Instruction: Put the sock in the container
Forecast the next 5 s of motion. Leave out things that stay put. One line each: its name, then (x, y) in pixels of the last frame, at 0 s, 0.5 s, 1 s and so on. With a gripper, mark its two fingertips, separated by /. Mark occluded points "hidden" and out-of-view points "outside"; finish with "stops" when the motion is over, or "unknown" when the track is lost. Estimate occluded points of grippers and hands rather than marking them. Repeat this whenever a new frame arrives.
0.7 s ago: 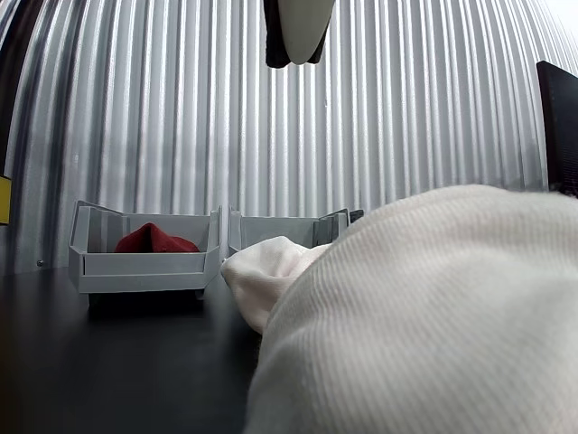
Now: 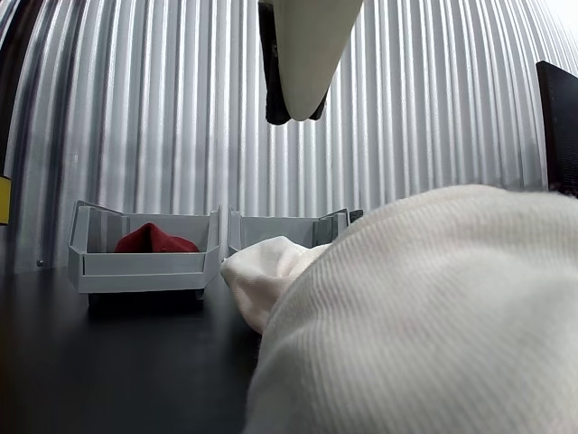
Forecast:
dark red sock: hidden hidden hidden hidden (294, 253) (297, 256) (302, 262) (313, 236) (315, 134) (313, 14) (305, 110)
white robot gripper: (303, 120)/(278, 124) (303, 48)/(278, 52) (302, 29)/(279, 31) (299, 89)/(281, 90) (296, 149)/(284, 148) (294, 207)/(284, 206) (294, 265)/(284, 262) (297, 243)/(288, 239) (298, 133)/(289, 129) (298, 5)/(289, 2) (294, 116)/(287, 113)

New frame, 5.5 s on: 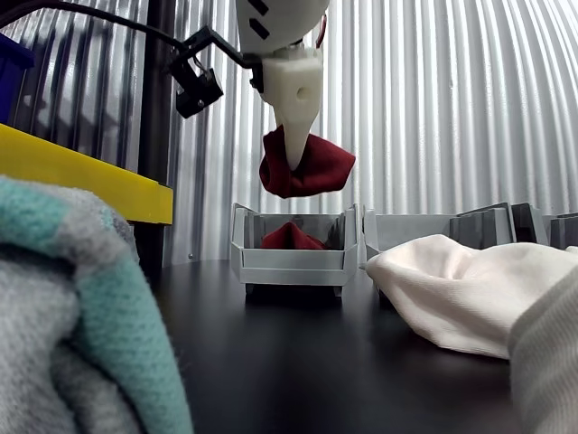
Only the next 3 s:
dark red sock: (303, 165) (298, 212) (297, 210) (295, 211) (294, 212) (226, 210) (219, 210)
white robot gripper: (294, 170)/(287, 166) (294, 173)/(285, 175) outside outside outside outside (303, 22)/(277, 25)

